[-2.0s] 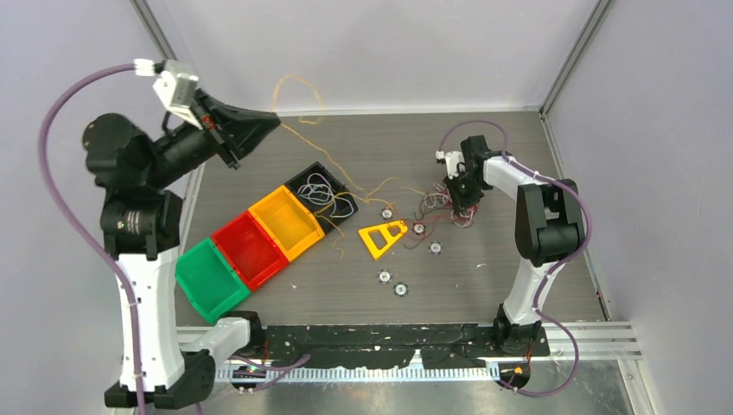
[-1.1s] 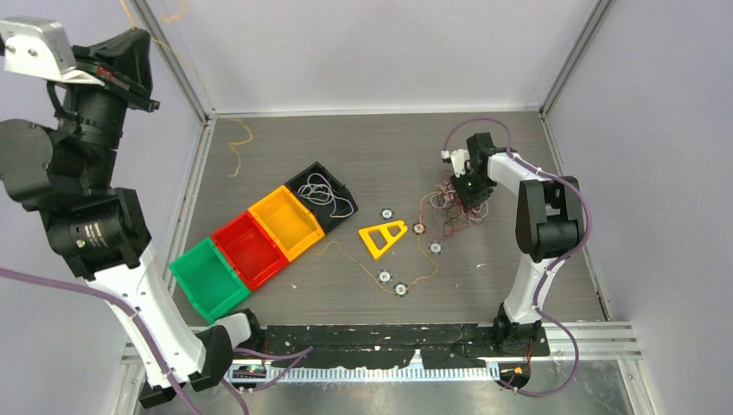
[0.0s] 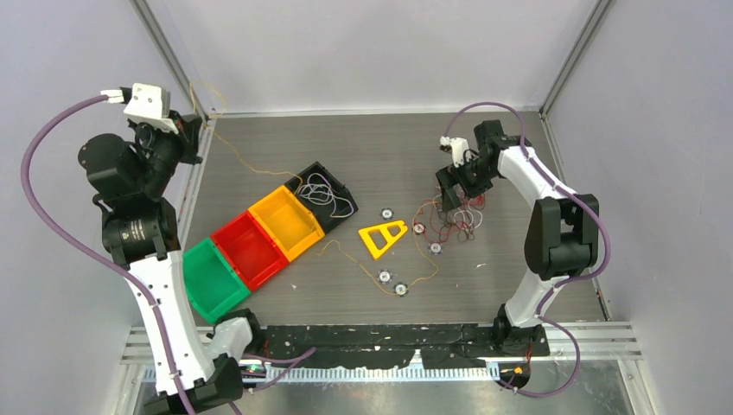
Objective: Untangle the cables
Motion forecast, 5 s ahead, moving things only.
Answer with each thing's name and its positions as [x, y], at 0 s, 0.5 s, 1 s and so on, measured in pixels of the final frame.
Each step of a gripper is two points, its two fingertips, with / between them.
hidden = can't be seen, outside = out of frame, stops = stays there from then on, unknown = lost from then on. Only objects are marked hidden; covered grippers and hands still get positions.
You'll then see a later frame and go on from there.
thin orange cable: [234, 150] [227, 146] [241, 159] [256, 173] [272, 182] [288, 186] [301, 191] [310, 193] [318, 193] [296, 201] [286, 216]
robot's left gripper: [198, 115]/[199, 115] [193, 110]/[194, 110] [244, 148]/[245, 149] [258, 189]/[259, 189] [221, 168]/[221, 169] [256, 189]/[256, 190] [287, 205]/[288, 206] [293, 197]/[293, 197] [310, 190]/[310, 191] [281, 194]/[281, 195] [277, 222]/[278, 222]

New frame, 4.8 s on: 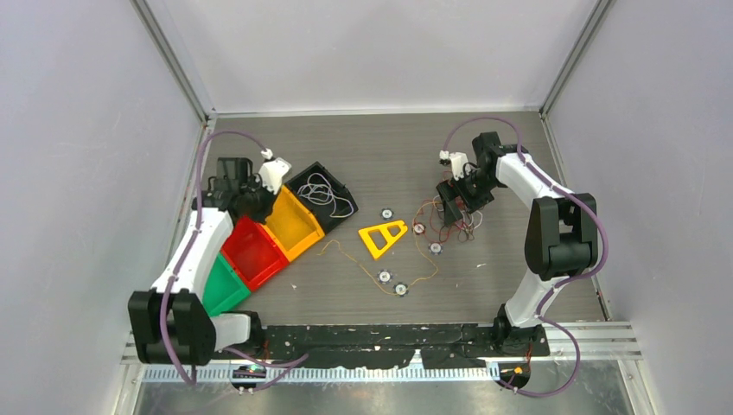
thin orange cable: [397, 264] [397, 264] [397, 264] [397, 264] [397, 264] [391, 235] [361, 169] [311, 143] [279, 125] [256, 130] [253, 153]
robot's left gripper: [271, 211]/[272, 211] [280, 213]/[282, 214] [278, 173]/[300, 194] [388, 220]/[402, 231] [415, 219]/[430, 225] [421, 211]/[421, 211] [341, 124]/[342, 125] [292, 102]/[292, 103] [235, 73]/[236, 73] [224, 92]/[225, 92] [243, 148]/[243, 148]
robot's right gripper: [447, 224]/[468, 212] [446, 224]/[467, 213] [445, 224]/[465, 212] [440, 216]/[461, 206] [440, 210]/[463, 202] [447, 210]/[470, 201] [451, 215]/[475, 205] stops

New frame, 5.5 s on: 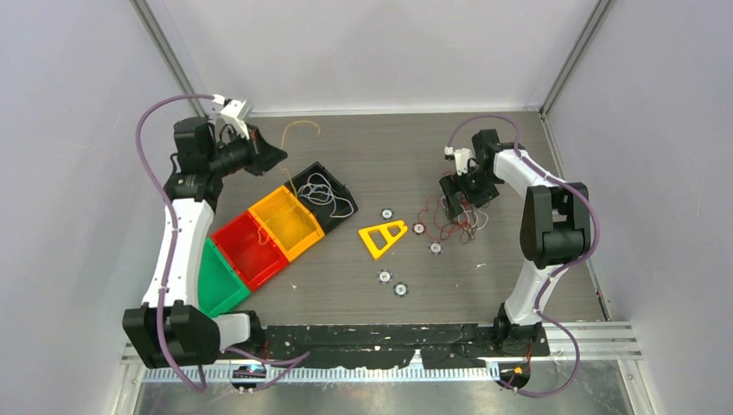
thin orange cable: [289, 182] [279, 165] [272, 164] [268, 170] [265, 168] [265, 169] [271, 174] [273, 179] stops
robot's left gripper: [285, 152]/[286, 152] [280, 132]/[280, 132] [269, 135]/[269, 135] [269, 147]/[269, 147] [264, 150]/[264, 149] [262, 150]/[263, 150] [263, 152]/[263, 152] [255, 159]/[255, 159] stops
robot's right gripper: [452, 217]/[476, 207] [450, 217]/[474, 207] [396, 195]/[415, 181] [282, 209]/[302, 193] [261, 196]/[279, 190] [266, 188]/[288, 185] [287, 186]/[294, 186] [292, 182]/[301, 181] [277, 196]/[298, 196] [270, 200]/[284, 204] [270, 199]/[287, 200]

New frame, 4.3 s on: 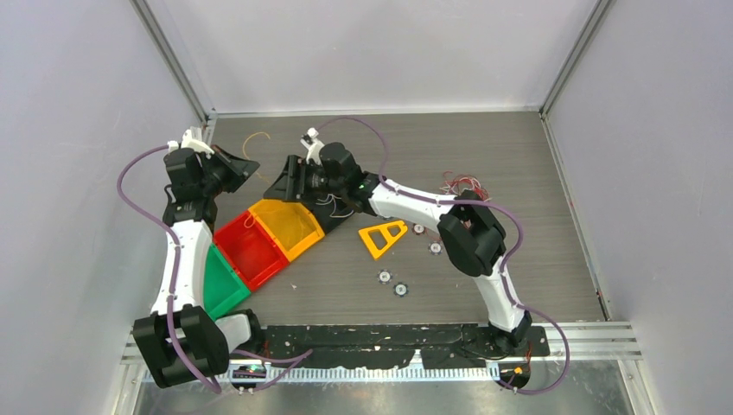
thin orange cable: [268, 181] [268, 181] [267, 182] [264, 184] [275, 177] [274, 187] [282, 210] [286, 216] stops
robot's left gripper: [256, 164]/[256, 163] [256, 164]/[257, 163] [256, 163]/[256, 162] [255, 162]/[256, 162] [253, 163]/[254, 163] [250, 190]/[251, 190] [263, 219]/[263, 219] [274, 211]/[275, 211] [284, 220]/[285, 219] [279, 207]/[286, 206] [241, 203]/[258, 199]
robot's right gripper: [266, 196]/[283, 198] [270, 203]/[288, 206] [281, 181]/[297, 182] [276, 215]/[285, 217] [301, 191]/[301, 191] [294, 210]/[294, 209] [299, 203]/[300, 203] [294, 204]/[295, 204] [288, 208]/[289, 208] [295, 215]/[295, 214] [291, 214]/[291, 214]

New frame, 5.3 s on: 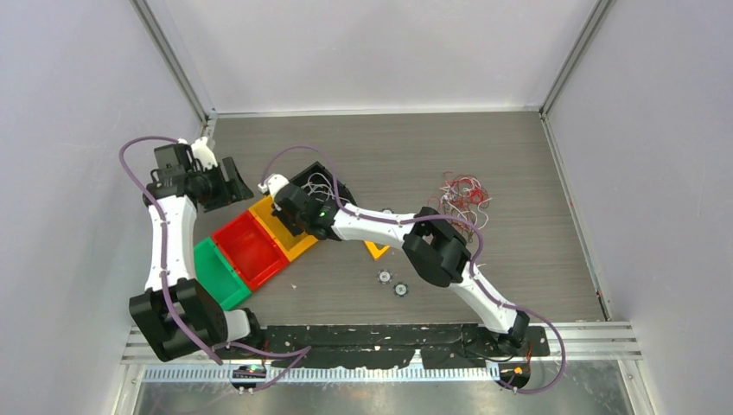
thin red cable: [450, 218] [450, 218] [450, 218] [450, 218] [448, 218] [446, 218] [437, 201] [367, 143] [298, 112] [256, 109] [229, 125]
robot's left gripper: [231, 201]/[252, 193] [221, 188]/[248, 184] [241, 170]/[271, 177] [371, 180]/[386, 198] [416, 188]/[434, 197] [433, 202]/[444, 205] [422, 185]/[422, 185] [310, 72]/[311, 73] [211, 35]/[212, 35] [150, 24]/[151, 24] [190, 62]/[191, 63]
robot's right gripper: [289, 221]/[289, 220] [280, 226]/[294, 211] [327, 190]/[348, 169] [446, 203]/[471, 192] [456, 211]/[459, 210] [454, 209]/[455, 208] [466, 204]/[468, 204] [471, 209]/[475, 207] [473, 208]/[480, 205] [479, 205]/[483, 203] [450, 193]/[472, 181]

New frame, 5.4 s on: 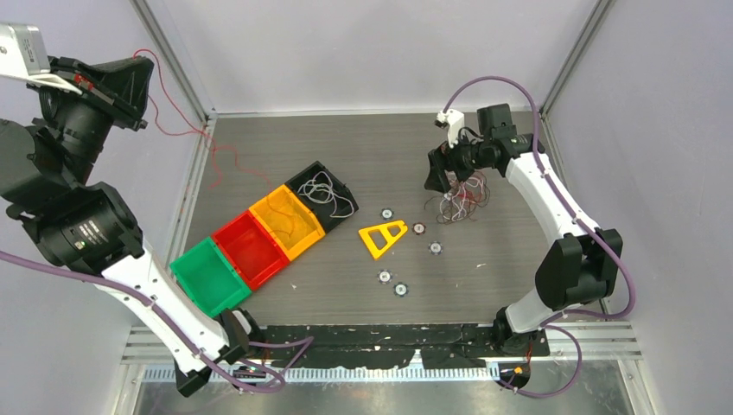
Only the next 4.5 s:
thin red cable: [207, 142] [207, 167] [213, 197] [235, 233] [247, 245] [249, 246] [249, 246] [249, 246] hidden hidden
red, white and brown cable tangle: [462, 198] [462, 198] [462, 198] [462, 198] [462, 198] [462, 198] [462, 198] [446, 197] [441, 205] [442, 211]
robot's left gripper: [145, 55]/[146, 55] [137, 64]/[139, 64] [184, 148]/[184, 148] [230, 207]/[230, 207] [244, 233]/[247, 233] [205, 195]/[237, 209] [279, 178]/[303, 204] [353, 175]/[367, 199] [426, 177]/[429, 195] [440, 188]/[440, 191]
robot's right gripper: [426, 186]/[445, 169] [427, 192]/[447, 175] [428, 197]/[447, 181] [428, 201]/[447, 186] [432, 207]/[451, 193] [442, 214]/[461, 200] [460, 200]/[479, 192] [451, 193]/[452, 193] [445, 201]/[446, 200] [445, 207]/[446, 207]

